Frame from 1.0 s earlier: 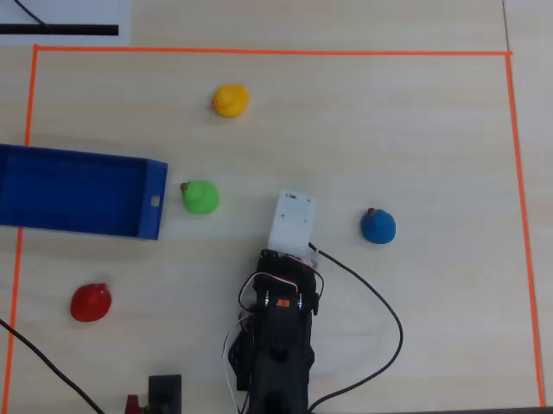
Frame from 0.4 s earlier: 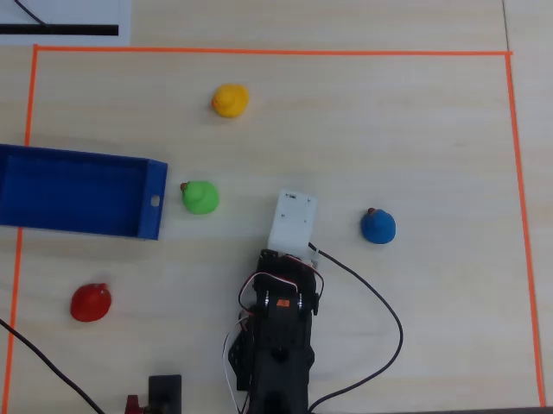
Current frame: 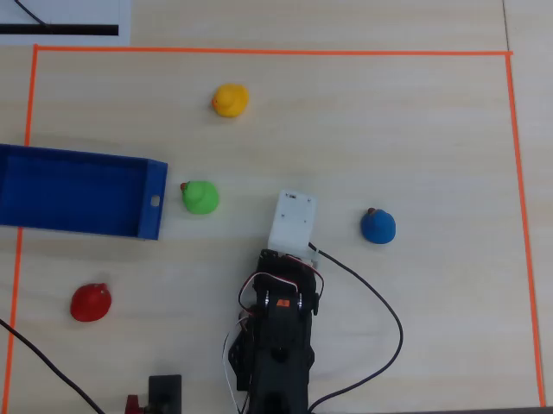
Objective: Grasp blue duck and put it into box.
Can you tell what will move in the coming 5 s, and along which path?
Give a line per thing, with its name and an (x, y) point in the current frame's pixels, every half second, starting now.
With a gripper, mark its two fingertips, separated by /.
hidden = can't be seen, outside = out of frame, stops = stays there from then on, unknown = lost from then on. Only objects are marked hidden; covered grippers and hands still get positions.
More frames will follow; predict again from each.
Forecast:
blue rubber duck: (378, 226) (378, 226) hidden hidden (378, 226) hidden hidden hidden hidden hidden (113, 185)
black robot gripper: (284, 255)/(292, 257) (284, 255)/(292, 257) (321, 215)/(344, 232) (359, 177)/(397, 211) (371, 192)/(397, 226) (376, 202)/(396, 232) (376, 209)/(395, 233) (305, 204)/(326, 213) (202, 185)/(228, 182) (208, 174)/(236, 176) (215, 163)/(245, 171)

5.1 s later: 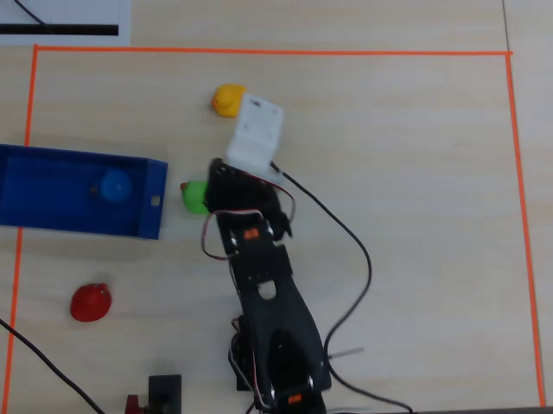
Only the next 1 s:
black robot gripper: (216, 160)/(246, 170) (265, 228)/(278, 231) (270, 255)/(277, 255)

